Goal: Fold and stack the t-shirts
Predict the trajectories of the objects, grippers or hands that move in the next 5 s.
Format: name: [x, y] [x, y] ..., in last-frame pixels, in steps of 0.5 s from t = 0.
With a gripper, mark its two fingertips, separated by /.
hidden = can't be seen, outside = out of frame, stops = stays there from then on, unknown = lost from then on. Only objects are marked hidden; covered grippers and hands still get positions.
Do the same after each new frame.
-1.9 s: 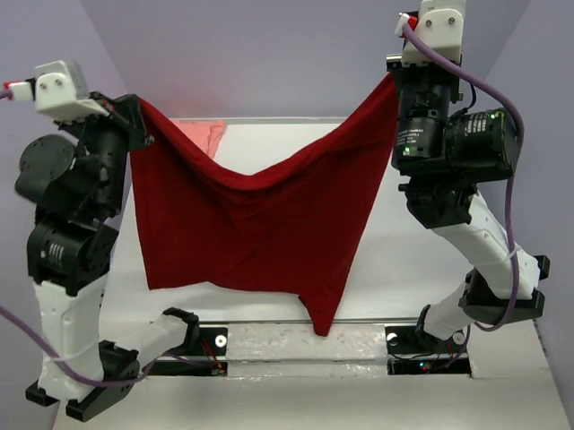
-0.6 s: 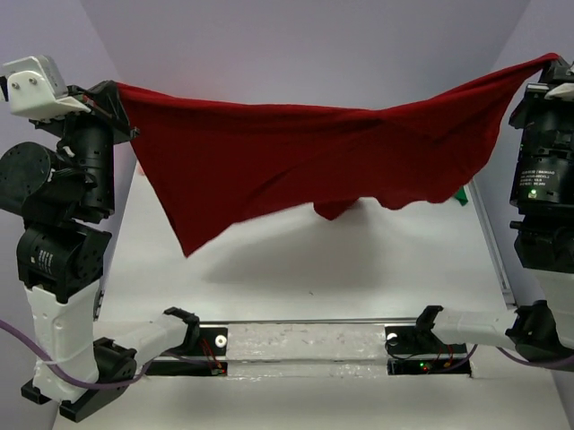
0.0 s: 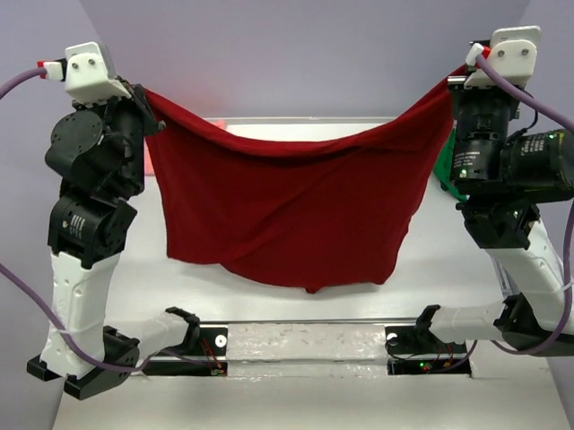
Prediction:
dark red t-shirt: [296, 197] [299, 170] [288, 131] [300, 155] [295, 186] [295, 143] [304, 92] [282, 161] [280, 158] [297, 89] [280, 124]
robot's left gripper: [144, 83]/[144, 83] [160, 64]/[160, 64] [151, 48]/[151, 48] [128, 75]/[128, 75] [176, 43]/[176, 43] [178, 37]/[178, 37] [139, 33]/[139, 33] [149, 62]/[149, 62] [201, 14]/[201, 14] [163, 54]/[163, 54] [150, 24]/[150, 24]
robot's right gripper: [489, 46]/[489, 46] [437, 47]/[437, 47] [461, 26]/[461, 26] [487, 40]/[487, 40] [461, 2]/[461, 2] [419, 29]/[419, 29] [489, 18]/[489, 18] [444, 29]/[444, 29] [414, 27]/[414, 27] [473, 25]/[473, 25] [447, 28]/[447, 28]

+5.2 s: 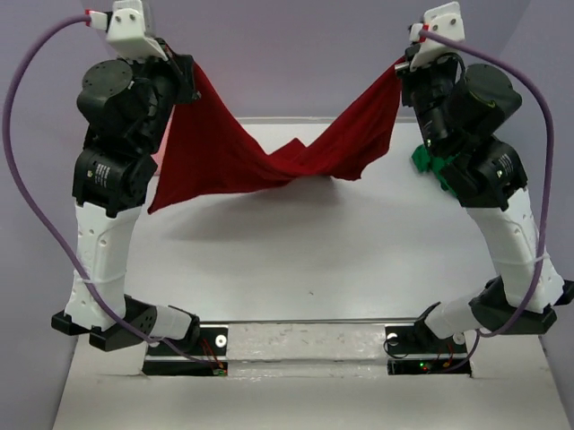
dark red t-shirt: [268, 151] [285, 147] [301, 142] [308, 144] [312, 173] [305, 183] [295, 158] [312, 84] [296, 152] [300, 186] [317, 124]
robot's left gripper: [188, 55]/[188, 55] [207, 83]/[207, 83] [232, 52]/[232, 52] [227, 72]/[227, 72] [195, 111]/[195, 111] [202, 100]/[202, 100] [208, 41]/[208, 41] [191, 10]/[191, 10] [90, 40]/[90, 40] [191, 9]/[191, 9] [192, 22]/[192, 22]
robot's right gripper: [419, 47]/[419, 47] [415, 70]/[415, 70] [389, 42]/[389, 42] [393, 69]/[393, 69] [459, 131]/[459, 131] [428, 112]/[428, 112] [398, 40]/[398, 40] outside [512, 14]/[512, 14] outside outside

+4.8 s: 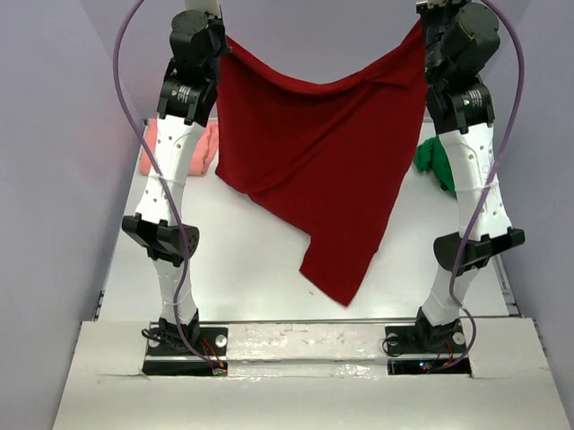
dark red t-shirt: [324, 150] [307, 80] [304, 130] [307, 174] [307, 167] [321, 92] [316, 133] [310, 184] [306, 201] [305, 207] [304, 210]
robot's left gripper: [208, 21]/[208, 21] [171, 16]/[171, 16] [159, 40]/[159, 40] [154, 14]/[154, 14] [213, 27]/[213, 27] [171, 7]/[171, 7] [197, 116]/[197, 116] [210, 169]/[210, 169] [207, 205]/[207, 205] [214, 226]/[214, 226] [212, 230]/[212, 230]
robot's right gripper: outside outside [458, 19]/[458, 19] outside [432, 1]/[432, 1] outside [429, 95]/[429, 95] [414, 177]/[414, 177] [420, 222]/[420, 222] [407, 228]/[407, 228] [397, 217]/[397, 217]

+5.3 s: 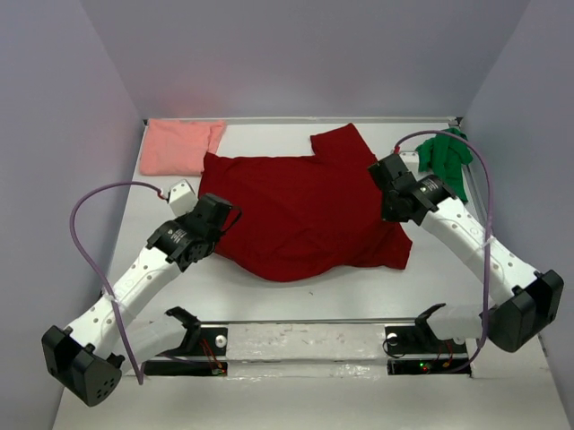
robot's left gripper: [207, 232]/[207, 232] [194, 228]/[194, 228] [189, 229]/[189, 229] [187, 230]/[187, 230] [187, 226]/[187, 226] [189, 224]/[189, 224] [183, 219]/[199, 212] [177, 220]/[201, 210] [182, 216]/[208, 204] [213, 210]/[215, 209] [212, 205]/[220, 202]
robot's right gripper: [395, 212]/[395, 212] [404, 204]/[404, 204] [402, 201]/[402, 201] [408, 194]/[408, 194] [407, 194]/[407, 194] [404, 195]/[404, 195] [399, 197]/[399, 197] [392, 185]/[408, 186] [391, 201]/[409, 205] [369, 220]/[377, 221] [355, 235]/[362, 237]

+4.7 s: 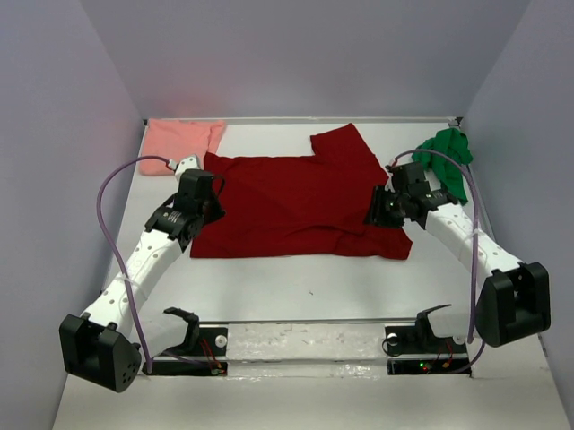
robot's left gripper: [211, 210]/[218, 207] [212, 205]/[220, 202] [212, 205]/[220, 202] [213, 205]/[221, 202] [215, 209]/[223, 206] [220, 211]/[228, 209] [216, 212]/[224, 210] [233, 220]/[233, 220] [240, 221]/[240, 221] [248, 225]/[248, 225] [252, 222]/[252, 222]
robot's right gripper: [363, 222]/[372, 224] [353, 240]/[359, 241] [353, 236]/[360, 237] [352, 230]/[356, 231] [354, 219]/[354, 219] [344, 195]/[345, 195] [343, 186]/[355, 187] [367, 215]/[367, 215] [362, 216]/[362, 216] [358, 219]/[358, 219] [354, 217]/[354, 217]

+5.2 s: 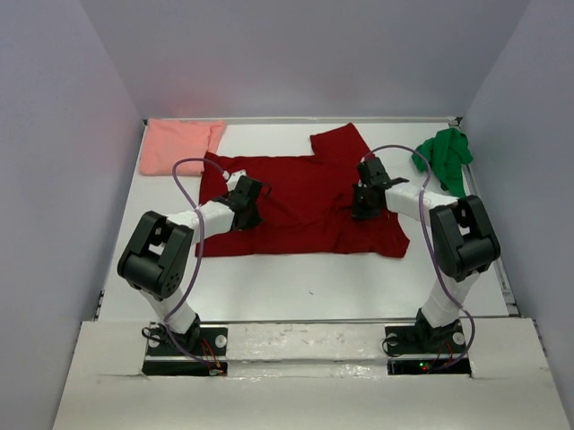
dark red t-shirt: [304, 200] [306, 209] [304, 215] [302, 220] [300, 224] [300, 224] [300, 224] [300, 224] [302, 227] [304, 230] [305, 232]
robot's left gripper: [253, 223]/[253, 223] [253, 233]/[253, 233] [247, 250]/[247, 250] [246, 255]/[246, 255] [244, 231]/[244, 231] [254, 223]/[254, 223] [255, 219]/[255, 219] [255, 214]/[255, 214] stops
robot's right gripper: [354, 217]/[354, 217] [358, 233]/[358, 233] [368, 243]/[368, 243] [365, 247]/[365, 247] [370, 235]/[370, 235] [367, 217]/[367, 217] [381, 217]/[381, 217] [380, 233]/[380, 233] [380, 244]/[380, 244] [391, 262]/[391, 262] [400, 258]/[400, 258]

